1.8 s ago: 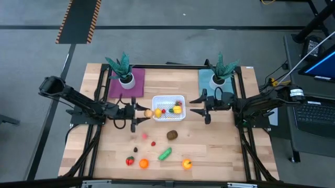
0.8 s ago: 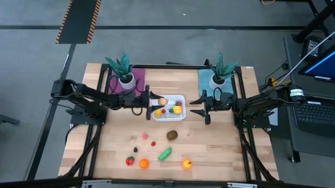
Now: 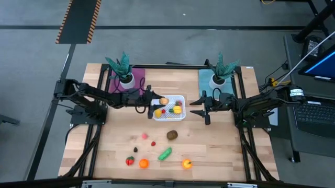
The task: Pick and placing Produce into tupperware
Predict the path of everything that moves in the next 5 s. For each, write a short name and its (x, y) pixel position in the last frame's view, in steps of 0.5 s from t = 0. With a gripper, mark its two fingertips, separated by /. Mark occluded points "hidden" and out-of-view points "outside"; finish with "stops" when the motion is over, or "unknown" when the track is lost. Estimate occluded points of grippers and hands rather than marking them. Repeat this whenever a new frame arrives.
robot's left gripper: (165, 98)/(165, 105) (165, 98)/(166, 105) (163, 98)/(164, 104) (164, 98)/(165, 104) (164, 101)/(165, 107) (164, 100)/(165, 106) (163, 98)/(164, 105) (167, 101)/(167, 109) (162, 106)/(162, 114) (149, 113)/(148, 121) (147, 117)/(146, 125)
robot's right gripper: (190, 111)/(190, 105) (190, 111)/(190, 105) (190, 111)/(190, 105) (190, 112)/(190, 105) (190, 112)/(190, 106) (190, 112)/(190, 106) (190, 112)/(190, 106) (190, 112)/(190, 106) (191, 117)/(190, 111) (189, 124)/(188, 117) (188, 124)/(187, 117)

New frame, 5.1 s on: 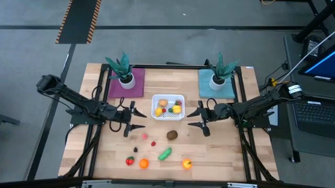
robot's left gripper: (147, 118)/(145, 127) (148, 127)/(146, 136) (148, 134)/(147, 142) (147, 133)/(147, 142) stops

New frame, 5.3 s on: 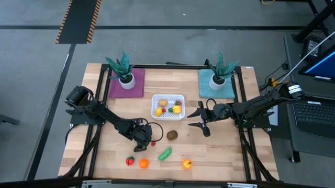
small pink toy fruit: hidden hidden hidden hidden (140, 123) (140, 123) (139, 122) (141, 114) (142, 107) (143, 105) (150, 104)
robot's left gripper: (145, 133)/(146, 139) (145, 134)/(146, 138) (144, 133)/(145, 137) (143, 127)/(143, 130) (143, 123)/(143, 126) (143, 122)/(142, 126) (142, 122)/(142, 125) (144, 110)/(145, 114) (145, 104)/(145, 107) (145, 104)/(146, 107) (151, 103)/(152, 106)
robot's right gripper: (188, 125)/(187, 118) (188, 125)/(187, 118) (188, 125)/(187, 118) (188, 125)/(187, 118) (188, 125)/(187, 118) (188, 125)/(187, 118) (188, 123)/(187, 116) (187, 121)/(187, 114) (187, 121)/(187, 114) (187, 120)/(187, 114) (187, 116)/(187, 109)

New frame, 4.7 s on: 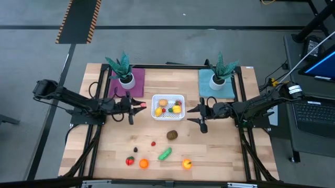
small pink toy fruit: (143, 105) (153, 103) (158, 103) (162, 103) (162, 103) (162, 104) (162, 104) (162, 105) (163, 105) (166, 107) (166, 107)
robot's left gripper: (146, 104)/(147, 107) (156, 102)/(156, 105) (165, 101)/(165, 104) (163, 102)/(164, 105) (162, 103)/(162, 106) (162, 103)/(162, 106) (163, 104)/(163, 106) (163, 104)/(163, 107) (163, 104)/(163, 107) (163, 102)/(164, 108) (161, 106)/(160, 113)

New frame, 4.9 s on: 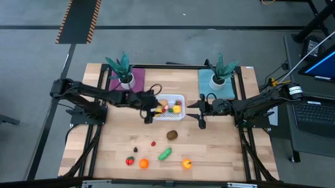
robot's left gripper: (162, 106)/(162, 113) (152, 119)/(151, 126) (150, 127)/(148, 134) (150, 126)/(149, 134) (150, 130)/(149, 138) (151, 134)/(151, 141) (153, 138)/(153, 145) (153, 138)/(153, 145) (154, 140)/(154, 147) (153, 139)/(154, 146) (154, 140)/(154, 143)

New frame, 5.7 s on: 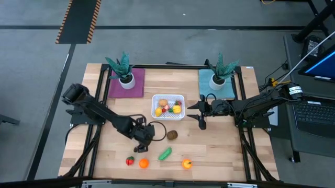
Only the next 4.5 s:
small red toy berry: hidden hidden (142, 125) (142, 124) (143, 120) (144, 110) (145, 106) (150, 105) (157, 104) (162, 106)
robot's left gripper: (149, 135)/(149, 138) (143, 125)/(144, 128) (144, 125)/(144, 127) (145, 124)/(144, 127) (145, 121)/(145, 124) (146, 108)/(147, 110) (146, 104)/(147, 107) (150, 104)/(151, 107) (159, 102)/(160, 105) (164, 105)/(165, 108)

